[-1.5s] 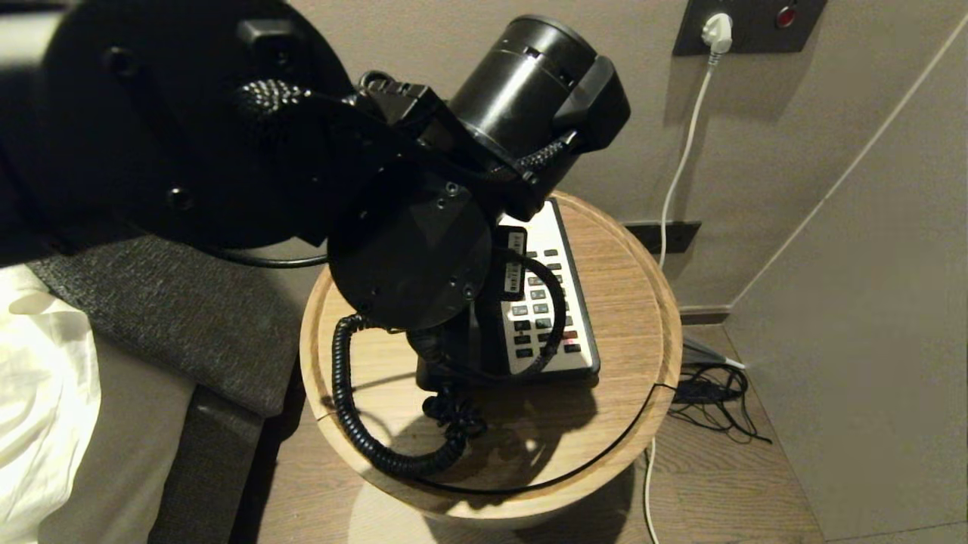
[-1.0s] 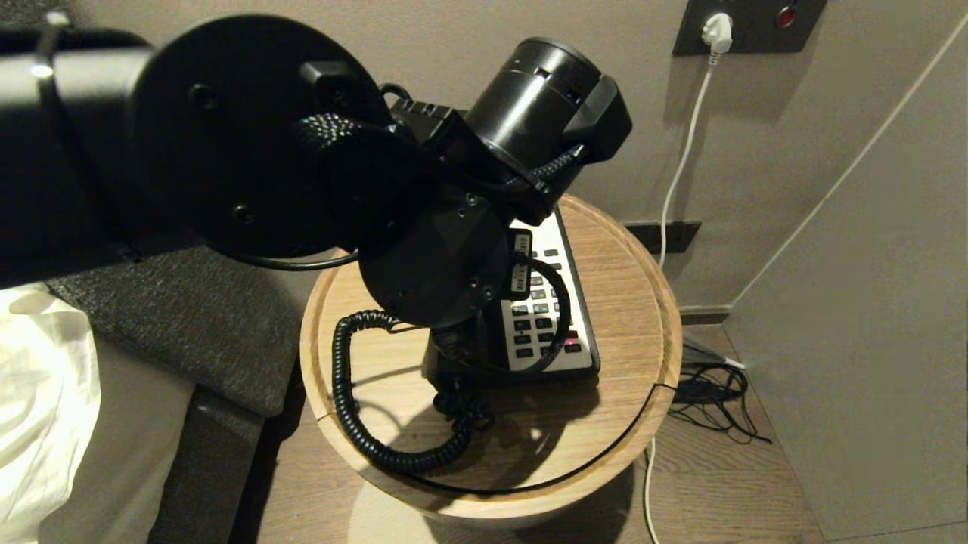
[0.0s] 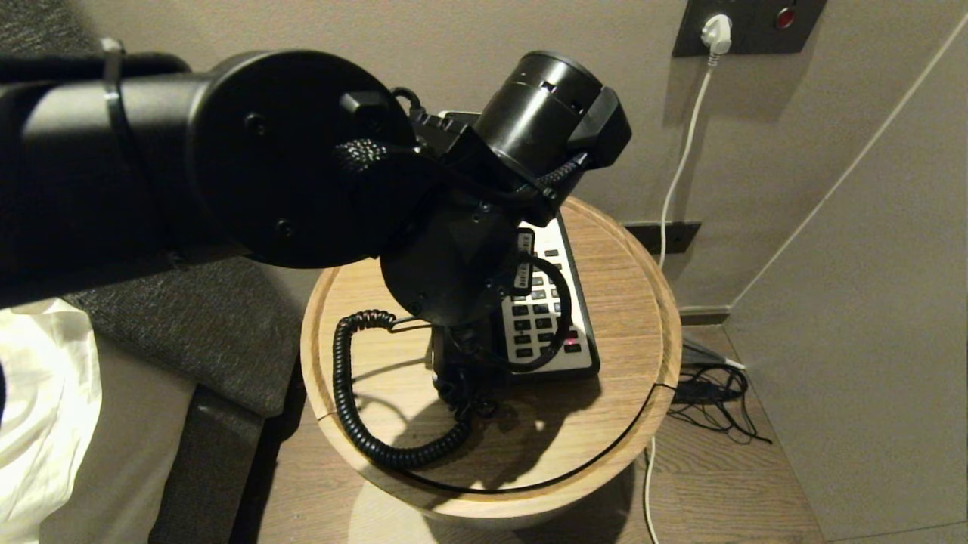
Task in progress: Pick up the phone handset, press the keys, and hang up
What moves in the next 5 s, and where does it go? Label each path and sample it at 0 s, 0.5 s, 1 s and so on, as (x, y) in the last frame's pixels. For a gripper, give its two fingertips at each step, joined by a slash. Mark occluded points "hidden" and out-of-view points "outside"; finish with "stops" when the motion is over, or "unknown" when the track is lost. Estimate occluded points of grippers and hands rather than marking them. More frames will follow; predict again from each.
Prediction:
robot's left gripper: (448, 246)/(488, 250) (438, 245)/(491, 251) (424, 231)/(510, 238) (436, 215)/(462, 216) (403, 213)/(408, 213) (305, 214)/(310, 213) (226, 206)/(232, 206) (146, 209)/(152, 208) (119, 216)/(125, 214) (118, 221)/(124, 220) (114, 222)/(120, 221)
robot's right gripper: outside outside outside outside outside (924, 245)/(924, 247) (722, 218)/(723, 220) (638, 306)/(640, 307) (595, 345)/(597, 346) (573, 354)/(575, 354) (561, 349)/(563, 350)

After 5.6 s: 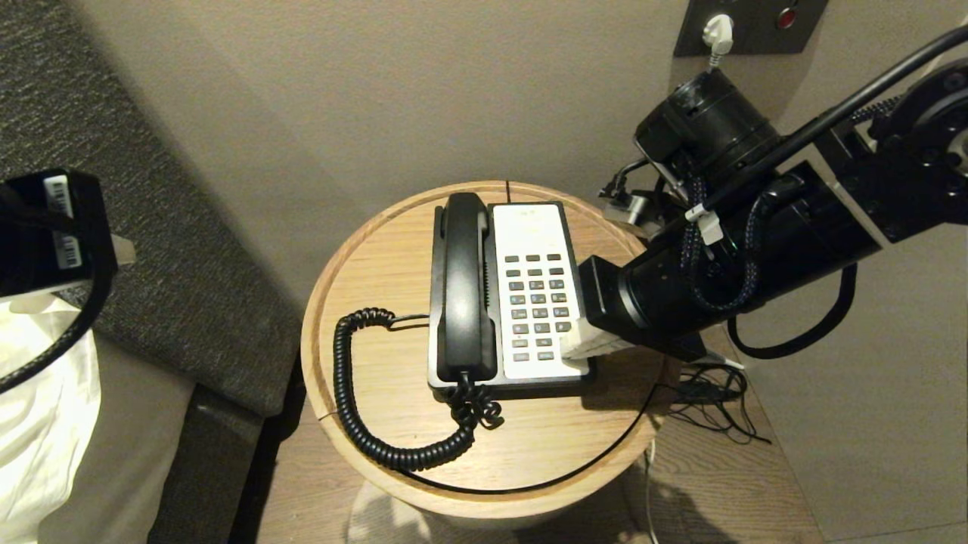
robot's left gripper: (108, 231)/(114, 230) (102, 231)/(108, 230) (99, 231)/(105, 230) (87, 246)/(93, 245) (88, 248)/(94, 247) (93, 248)/(99, 247) (95, 249)/(101, 248) (95, 248)/(101, 247) (93, 248)/(99, 247) (78, 259)/(84, 258) outside
robot's right gripper: (559, 350)/(561, 350) (561, 351)/(563, 352) (570, 343)/(572, 343) (601, 323)/(603, 323) (599, 327)/(601, 328) (583, 333)/(585, 333) (576, 342)/(578, 342) (573, 346)/(575, 346) (577, 341)/(579, 342) (616, 323)/(618, 324) (762, 291)/(764, 292)

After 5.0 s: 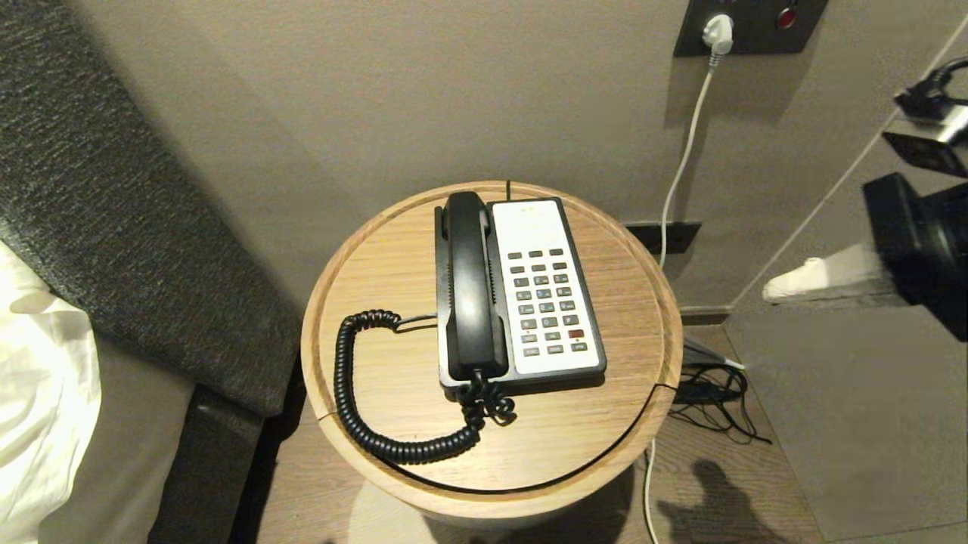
robot's right gripper: (762, 291)/(764, 292) outside outside outside outside outside outside outside outside outside outside

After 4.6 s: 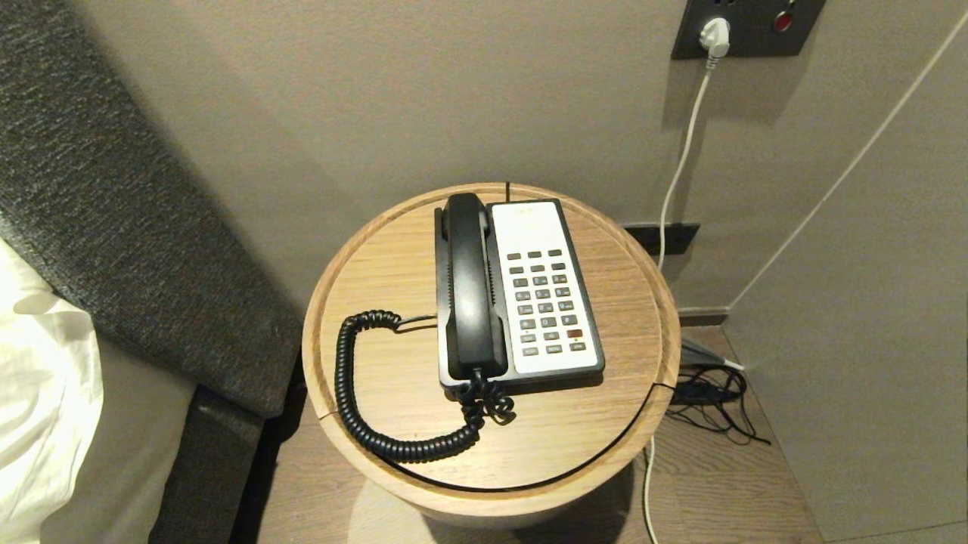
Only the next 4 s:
black phone handset: (472, 287) (472, 287) (472, 287) (472, 290) (475, 298) (476, 307) stops
phone base with white keypad: (516, 295) (516, 295) (516, 295) (514, 299) (511, 307) (510, 316) stops

